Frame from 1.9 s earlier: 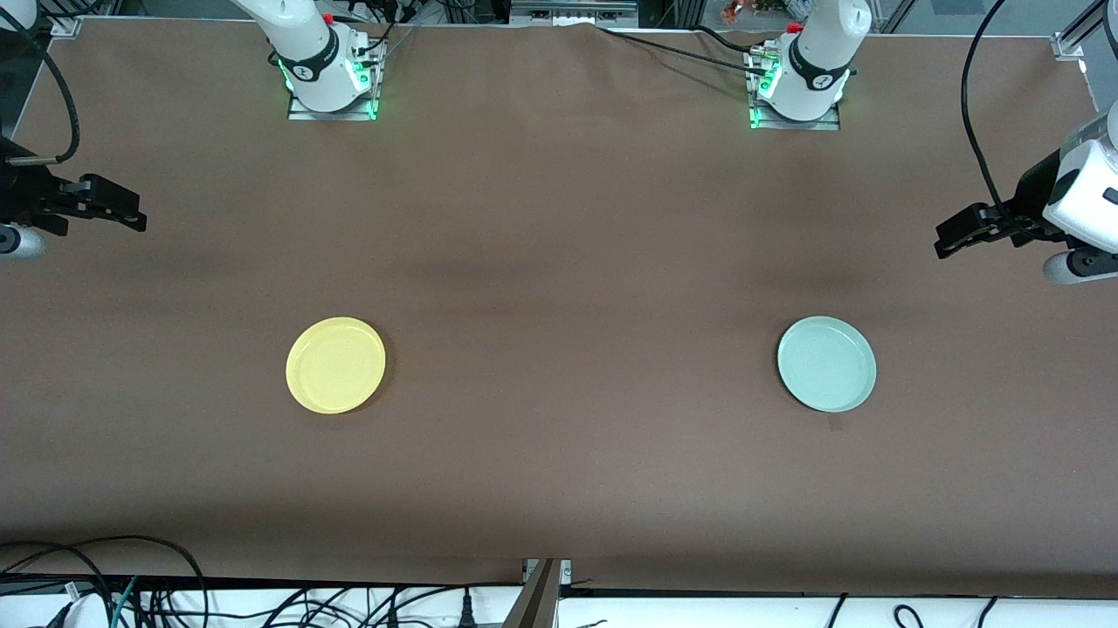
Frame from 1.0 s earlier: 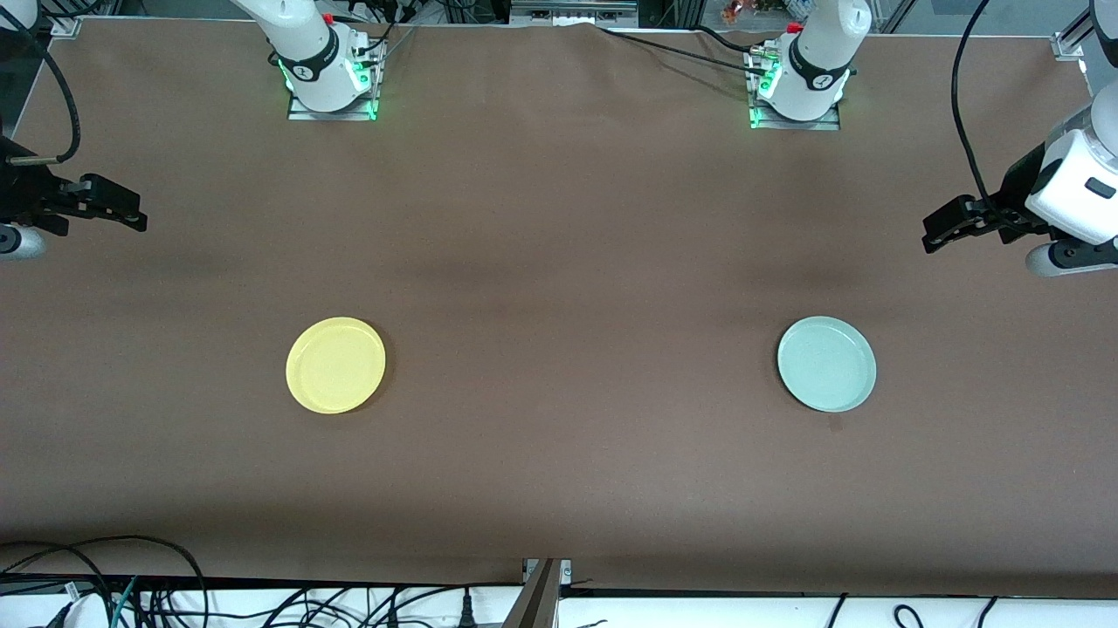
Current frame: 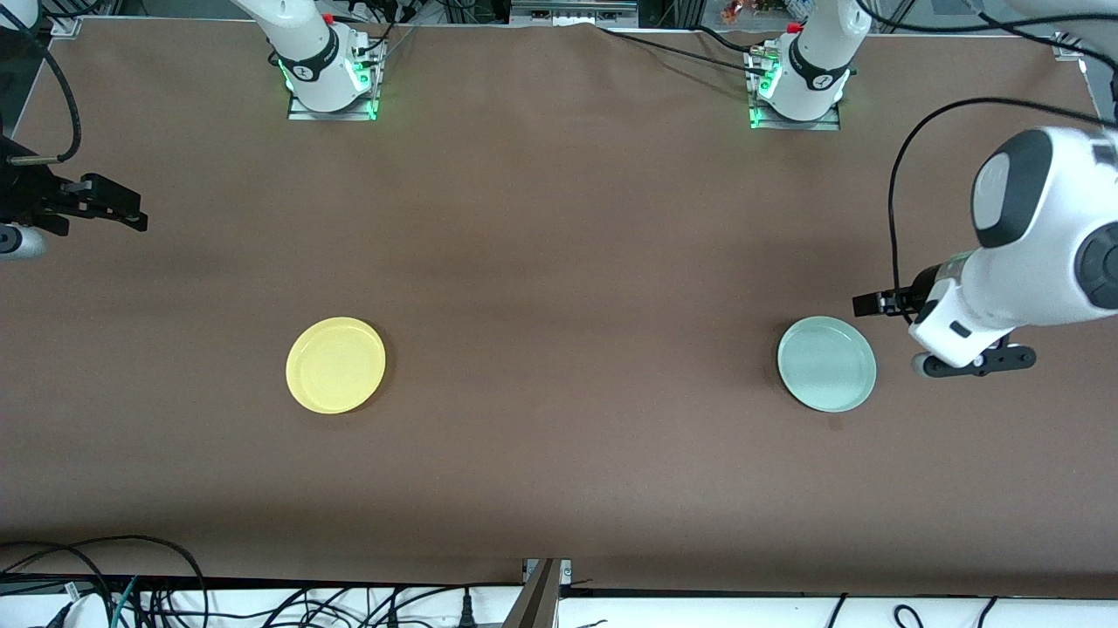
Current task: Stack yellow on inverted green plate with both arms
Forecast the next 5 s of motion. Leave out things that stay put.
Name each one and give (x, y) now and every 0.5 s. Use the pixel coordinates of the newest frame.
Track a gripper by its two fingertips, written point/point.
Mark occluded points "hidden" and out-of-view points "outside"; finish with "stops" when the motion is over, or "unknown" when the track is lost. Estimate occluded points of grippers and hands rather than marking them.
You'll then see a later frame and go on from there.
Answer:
green plate: (826, 363) (826, 363) (826, 363) (826, 363) (826, 363) (828, 364) (826, 366) (815, 361) (764, 360) (671, 343) (637, 336)
robot's left gripper: (860, 308)/(921, 301) (868, 346)/(924, 339) (866, 379)/(916, 377) (862, 376)/(908, 378) (856, 370)/(896, 372) (870, 369)/(877, 370) (877, 367)/(878, 367) (871, 362)/(873, 363) (818, 353)/(820, 353) (698, 323)/(700, 322) (624, 304)/(624, 304)

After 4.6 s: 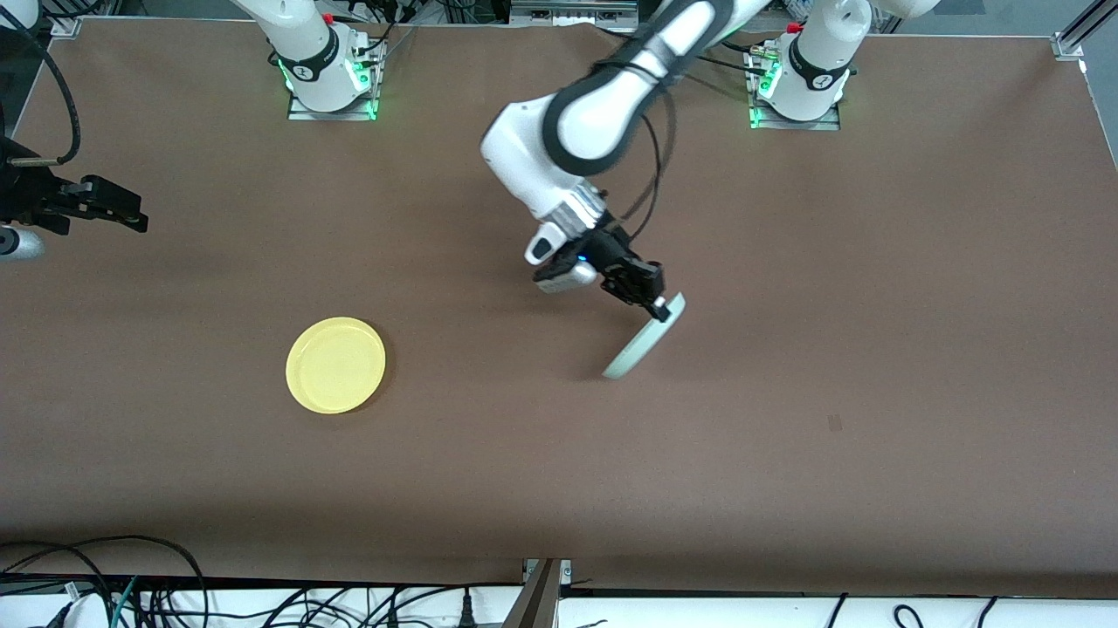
green plate: (645, 337) (634, 336) (623, 335) (613, 331) (591, 320) (572, 315) stops
robot's left gripper: (666, 318)/(667, 318) (624, 307)/(625, 307) (626, 317)/(627, 316) (611, 303)/(612, 302) (581, 293)/(596, 280) (532, 287)/(566, 273) (484, 291)/(529, 280) (518, 349)/(566, 329) (596, 393)/(648, 372) (710, 367)/(770, 357) (849, 247)/(920, 258)
robot's right gripper: (70, 228)/(141, 226) (70, 228)/(141, 226) (69, 228)/(141, 226) (69, 228)/(141, 226) (72, 234)/(143, 232) (88, 253)/(155, 253) (147, 321)/(205, 322) (217, 352)/(264, 356) (253, 364)/(294, 371) (271, 367)/(310, 374) (288, 366)/(308, 368)

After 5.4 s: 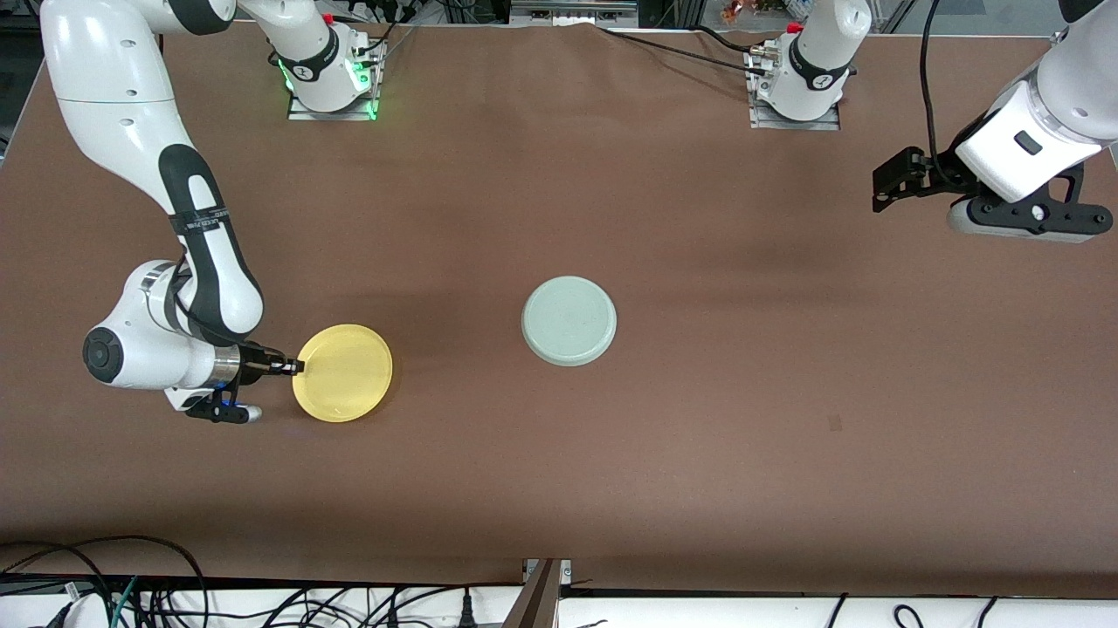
yellow plate: (342, 373) (369, 382) (457, 361) (536, 341) (568, 328) (569, 322) (568, 317) stops
robot's left gripper: (878, 204)/(950, 211) (911, 215)/(980, 218) (941, 227)/(1011, 228) (933, 231)/(1002, 234) stops
robot's right gripper: (299, 367)/(300, 367) (322, 377)/(323, 378) (404, 360)/(405, 360) (501, 337)/(502, 337) (517, 323)/(518, 323) (523, 317)/(524, 317) (522, 313)/(522, 313) (523, 310)/(524, 310) (504, 313)/(521, 314) (364, 332)/(414, 334) (208, 311)/(264, 312)

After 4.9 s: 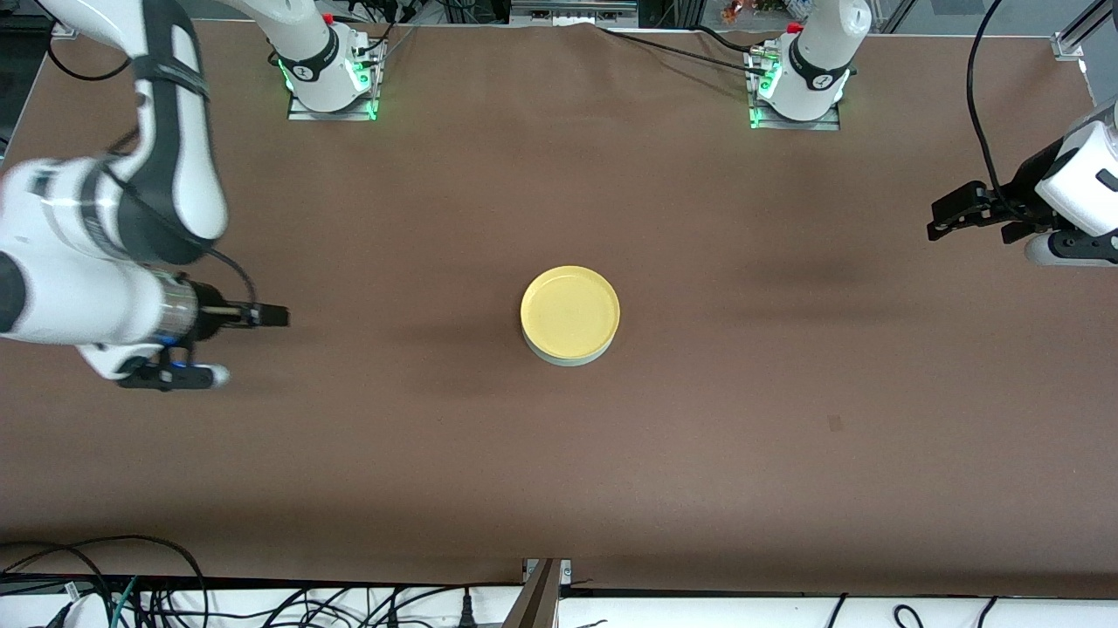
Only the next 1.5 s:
robot's right gripper: (227, 318)/(282, 319) (110, 262)/(178, 262) (46, 224)/(117, 227) (35, 199)/(108, 202)

